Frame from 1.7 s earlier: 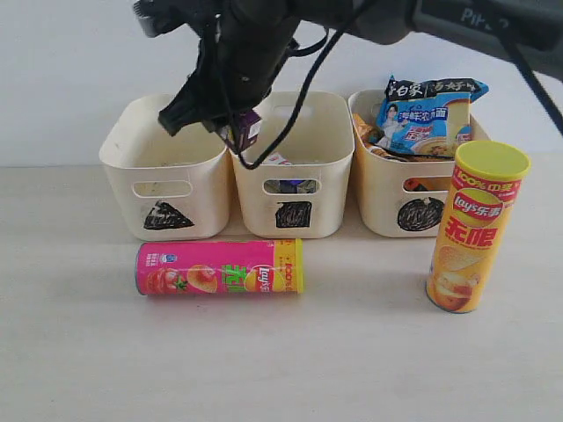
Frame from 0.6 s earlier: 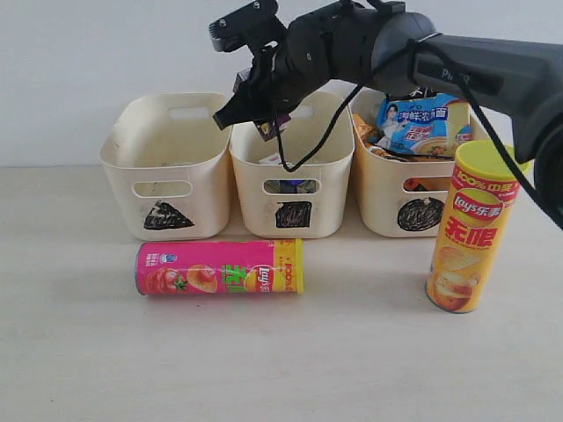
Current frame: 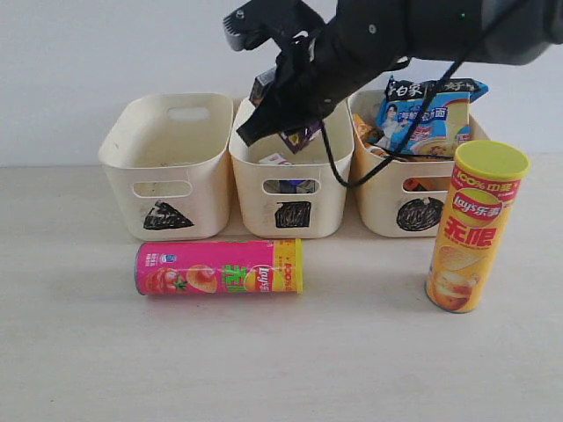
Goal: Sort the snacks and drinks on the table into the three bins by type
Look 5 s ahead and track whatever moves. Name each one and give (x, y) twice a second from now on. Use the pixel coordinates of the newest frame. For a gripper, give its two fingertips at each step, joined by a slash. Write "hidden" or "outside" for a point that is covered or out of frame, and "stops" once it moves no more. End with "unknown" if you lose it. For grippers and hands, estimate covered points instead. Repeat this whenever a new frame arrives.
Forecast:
purple drink carton: (286, 111) (303, 86) (312, 84) (307, 108) (308, 173) (308, 188) stops
robot's right gripper: (267, 122)/(285, 108) (309, 70)/(328, 59) (298, 90)/(315, 79) (294, 112)/(311, 103) (279, 117)/(322, 95) (323, 115)/(327, 113) (418, 109)/(418, 109) outside outside outside outside

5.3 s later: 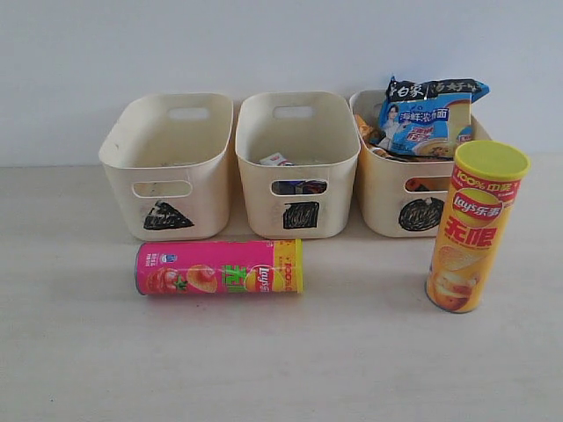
robot's left gripper: outside outside outside outside outside outside outside (23, 121)/(27, 123) (161, 192)/(163, 195) (209, 218)/(209, 221) (225, 225)/(225, 242)

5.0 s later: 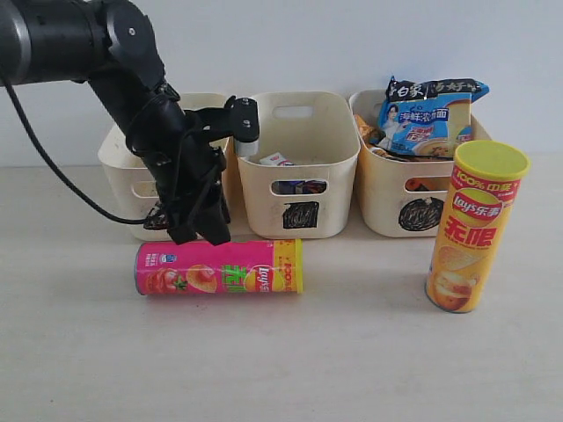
pink Lay's chip can: (219, 267) (219, 267) (219, 267) (220, 267) (220, 267) (213, 202) (195, 133) (154, 71) (170, 92) (171, 126) (175, 163)
robot's left gripper: (225, 225)/(225, 242) (227, 224)/(224, 279) (229, 227)/(227, 285) (232, 246)/(232, 303) (233, 265)/(231, 302) (262, 227)/(263, 268) (194, 127)/(224, 158) (143, 68)/(187, 72) (160, 102)/(200, 103) (155, 113)/(203, 112) (154, 101)/(192, 105)

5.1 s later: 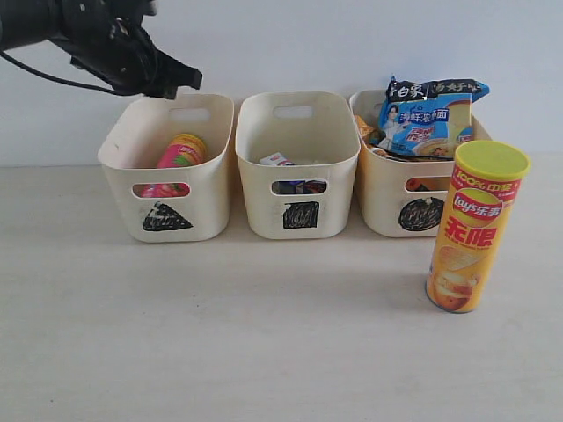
yellow Lay's chip can: (475, 226) (475, 226) (475, 226) (475, 226) (475, 226) (475, 226) (475, 226) (475, 226) (474, 225) (479, 228) (437, 203)
robot's left gripper: (157, 91)/(176, 94) (139, 108)/(142, 109) (164, 115)/(167, 116) (317, 153)/(320, 156) (408, 222)/(412, 227) (405, 187)/(464, 249) (437, 198)/(497, 258) (451, 193)/(512, 248) (459, 195)/(522, 247) (471, 203)/(512, 238) (486, 175)/(530, 214)

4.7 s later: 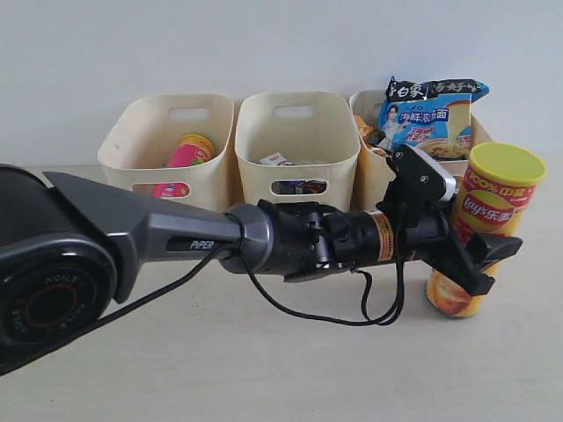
pink Lay's chip can: (183, 171) (183, 171) (183, 171) (183, 171) (183, 171) (183, 171) (177, 171) (171, 171) (164, 171) stops
yellow Lay's chip can: (483, 229) (407, 186) (331, 142) (264, 114) (202, 97) (146, 82) (161, 106) (175, 135) (189, 164) stops
robot's left gripper: (479, 202)/(519, 239) (460, 166)/(506, 205) (353, 126)/(400, 160) (202, 76)/(250, 103) (122, 44)/(172, 69) (132, 69)/(177, 86) (141, 75)/(183, 83) (145, 94)/(196, 104) (136, 73)/(174, 83) (116, 62)/(120, 63) (84, 78)/(87, 79)

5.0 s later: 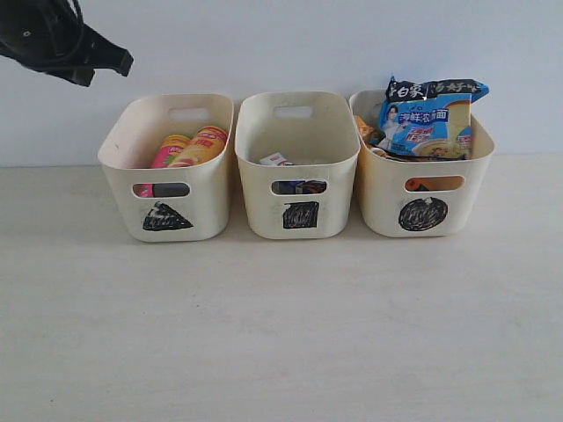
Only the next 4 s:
robot's left gripper: (84, 78)/(87, 79) (22, 80)/(27, 81) outside outside outside outside outside stops

